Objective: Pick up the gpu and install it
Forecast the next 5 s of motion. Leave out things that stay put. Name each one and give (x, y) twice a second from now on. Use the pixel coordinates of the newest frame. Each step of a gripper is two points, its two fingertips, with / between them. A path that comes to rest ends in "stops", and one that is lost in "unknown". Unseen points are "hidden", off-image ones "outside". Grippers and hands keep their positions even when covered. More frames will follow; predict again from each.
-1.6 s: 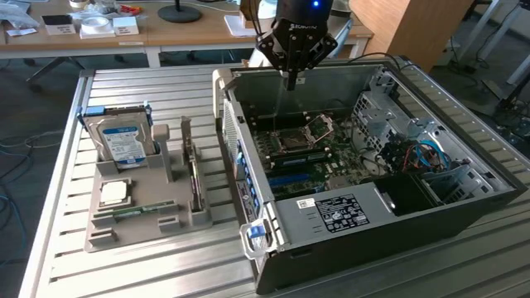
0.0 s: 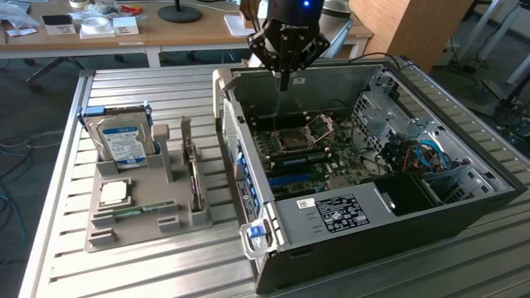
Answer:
gripper: (281, 88)/(281, 88) (277, 89)/(277, 89) (272, 90)/(271, 90) (266, 90)/(266, 90) (261, 91)/(261, 91) (257, 91)/(256, 91) (251, 92)/(251, 92) (246, 93)/(246, 93) (241, 93)/(241, 93) (235, 94)/(235, 94) (234, 94)/(233, 94)

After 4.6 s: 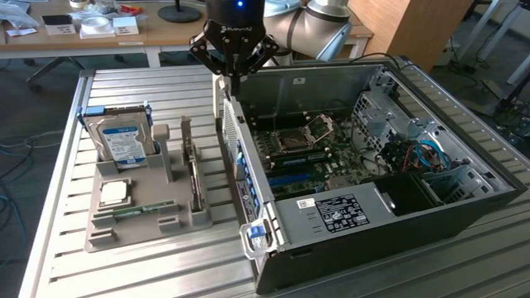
gripper: (235, 94)/(234, 94) (234, 94)/(233, 94) (234, 94)/(233, 94) (231, 94)/(231, 94) (225, 95)/(225, 95) (217, 96)/(217, 96) (207, 97)/(207, 97) (198, 98)/(198, 98) (196, 98)/(195, 98) stops

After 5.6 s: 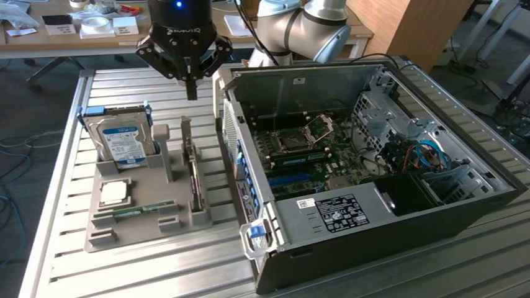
gripper: (193, 99)/(192, 99) (192, 99)/(192, 99) (192, 99)/(191, 99) (191, 99)/(191, 99) (190, 99)/(190, 99) (190, 99)/(189, 99) (189, 99)/(188, 99) (185, 100)/(185, 100) (184, 100)/(184, 100) (184, 102)/(184, 102) (184, 106)/(184, 106)

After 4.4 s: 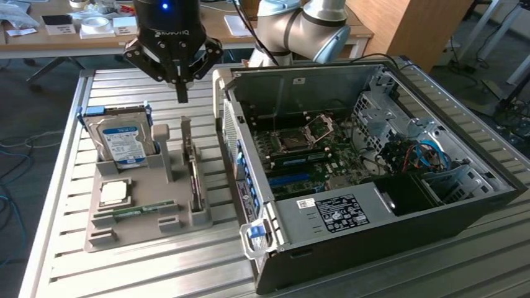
gripper: (184, 102)/(184, 102) (184, 105)/(184, 105) (184, 109)/(184, 109) (184, 111)/(184, 111) (184, 111)/(184, 111) (184, 111)/(184, 111) (184, 111)/(184, 111) (183, 112)/(182, 112) stops

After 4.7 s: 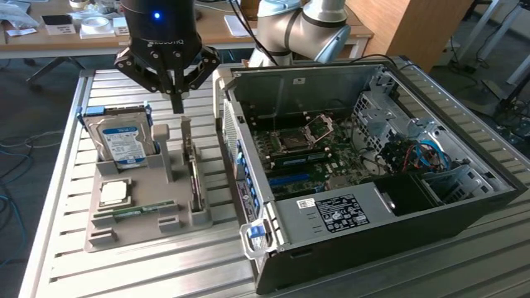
gripper: (180, 112)/(179, 112) (180, 112)/(179, 112) (180, 112)/(179, 112) (185, 112)/(174, 113) (191, 111)/(168, 113) (192, 111)/(166, 113) (193, 114)/(167, 116) (193, 118)/(168, 120) (194, 121)/(168, 124) stops

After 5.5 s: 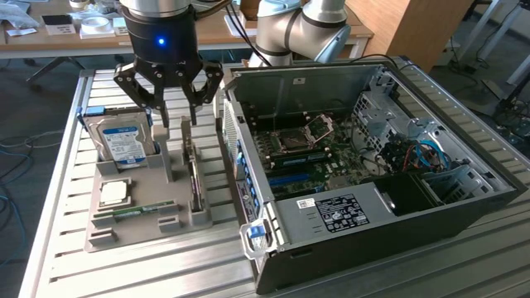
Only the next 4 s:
gripper: (194, 124)/(169, 126) (194, 124)/(169, 126) (194, 125)/(169, 128) (194, 129)/(170, 131) (195, 131)/(170, 133) (195, 133)/(171, 135) stops

